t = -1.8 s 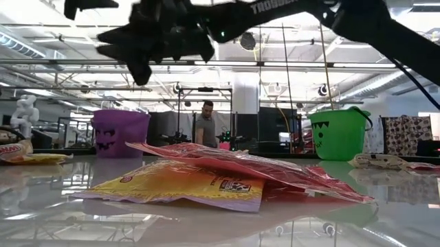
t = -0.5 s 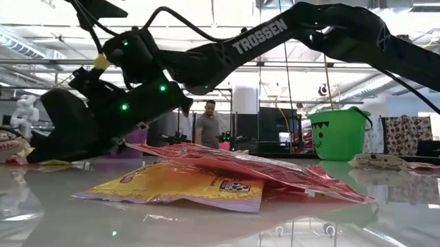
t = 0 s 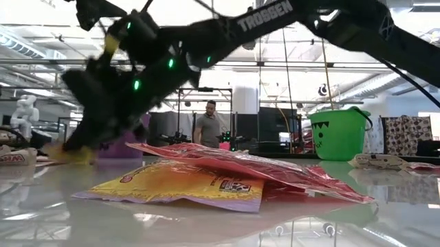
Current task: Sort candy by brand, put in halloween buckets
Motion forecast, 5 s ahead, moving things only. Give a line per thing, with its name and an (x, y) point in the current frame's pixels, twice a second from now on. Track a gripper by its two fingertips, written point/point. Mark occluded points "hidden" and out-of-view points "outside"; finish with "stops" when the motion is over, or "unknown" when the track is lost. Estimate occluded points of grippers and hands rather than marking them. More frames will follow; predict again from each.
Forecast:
yellow candy packet: (67, 154) (104, 91) (127, 94) hidden hidden hidden hidden hidden hidden hidden hidden
yellow candy packet: hidden hidden hidden hidden hidden hidden hidden hidden (148, 102) (141, 80) (138, 87)
robot's left gripper: (129, 16)/outside (128, 16)/outside (129, 22)/(131, 5) (133, 33)/(138, 19) (136, 36)/(142, 23) (138, 35)/(142, 25) (143, 40)/(145, 29) (146, 40)/(148, 28) (138, 46)/(143, 36) (129, 37)/(136, 25) (115, 57)/(125, 49)
robot's right gripper: (69, 143)/(70, 143) (104, 83)/(104, 83) (125, 87)/(125, 87) (127, 95)/(131, 96) (141, 87)/(147, 89) (218, 115)/(218, 120) (203, 151)/(206, 154) (199, 163)/(199, 163) (148, 96)/(148, 96) (146, 77)/(146, 77) (143, 93)/(143, 93)

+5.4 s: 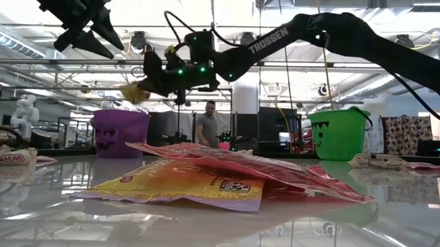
yellow candy packet with purple edges: (180, 184) (180, 184) (180, 184) (180, 184) (180, 184) (180, 184) (180, 184) (180, 184) (180, 184) (184, 184) (191, 184)
red candy packet: (252, 170) (252, 170) (252, 170) (252, 170) (252, 170) (252, 170) (252, 170) (252, 170) (252, 170) (270, 174) (301, 180)
robot's left gripper: (115, 58)/(125, 50) (114, 59)/(123, 52) (109, 73)/(116, 68) (113, 78)/(119, 72) (117, 75)/(122, 67) (124, 78)/(129, 69) (120, 82)/(126, 70) (103, 66)/(109, 49) (90, 63)/(91, 44) (93, 62)/(91, 45) (94, 62)/(91, 46)
robot's right gripper: (137, 84)/(139, 86) (134, 68)/(136, 78) (105, 11)/(100, 32) (47, 1)/(48, 24) (181, 7)/(182, 60) (174, 110)/(173, 137) (189, 114)/(181, 136) (21, 53)/(33, 74) (70, 129)/(80, 136) (94, 141)/(106, 148) (146, 201)/(149, 196)

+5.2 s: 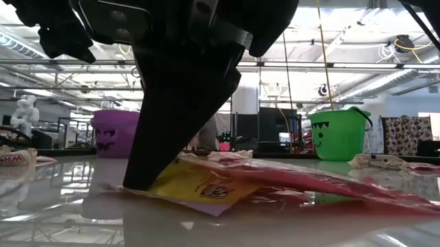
yellow candy packet with purple edges: (194, 185) (141, 133) (136, 104) (137, 89) (131, 90) hidden hidden hidden hidden hidden hidden
red candy packet: (313, 183) (306, 198) (292, 195) stops
robot's left gripper: (95, 62)/(92, 46) (93, 62)/(89, 46) (39, 75)/(29, 57) (39, 72)/(33, 52) (46, 70)/(42, 51) (50, 72)/(47, 54) (39, 85)/(30, 73) (51, 88)/(39, 82) (52, 88)/(39, 84) outside outside
robot's right gripper: (150, 202)/(151, 199) (87, 126)/(87, 127) (119, 97)/(119, 97) (137, 66)/(137, 66) (137, 84)/(137, 85) (126, 80)/(131, 87) (110, 38)/(115, 49) outside/(9, 30) outside outside outside

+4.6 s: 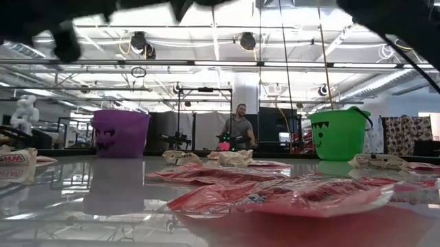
yellow candy packet with purple edges: hidden hidden hidden hidden hidden hidden hidden hidden hidden (20, 17) (61, 47)
robot's right gripper: outside outside outside outside outside outside outside outside outside outside (77, 29)/(77, 29)

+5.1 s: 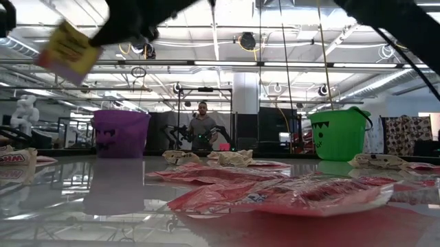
yellow candy packet with purple edges: (69, 53) (126, 67) (127, 93) hidden hidden hidden hidden hidden hidden hidden hidden
red candy packet: (292, 195) (292, 195) (292, 195) (292, 195) (292, 195) (292, 195) (292, 195) (295, 194) (299, 193) (302, 192) (302, 192)
robot's left gripper: outside (22, 35)/outside (78, 23)/(63, 6) (99, 49)/(100, 37) (141, 67)/(139, 59) (196, 86)/(189, 75) (208, 122)/(190, 114) (226, 163)/(211, 165) (197, 191)/(192, 192) (253, 64)/(253, 64) (213, 95)/(200, 90)
robot's right gripper: (94, 44)/(94, 44) (140, 64)/(140, 64) (139, 79)/(140, 80) (145, 59)/(149, 71) (218, 19)/(223, 33) outside outside outside outside outside outside

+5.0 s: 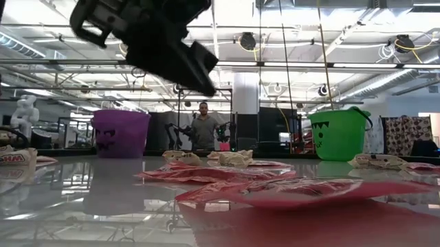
red candy packet: (213, 174) (213, 174) (223, 171) (289, 122) hidden hidden hidden hidden hidden hidden hidden
robot's left gripper: (213, 95)/(200, 90) (200, 168)/(163, 165) (180, 190)/(163, 194) (246, 122)/(246, 122) outside outside outside outside (227, 12)/(216, 2) (114, 48)/(99, 43) (25, 118)/(26, 120)

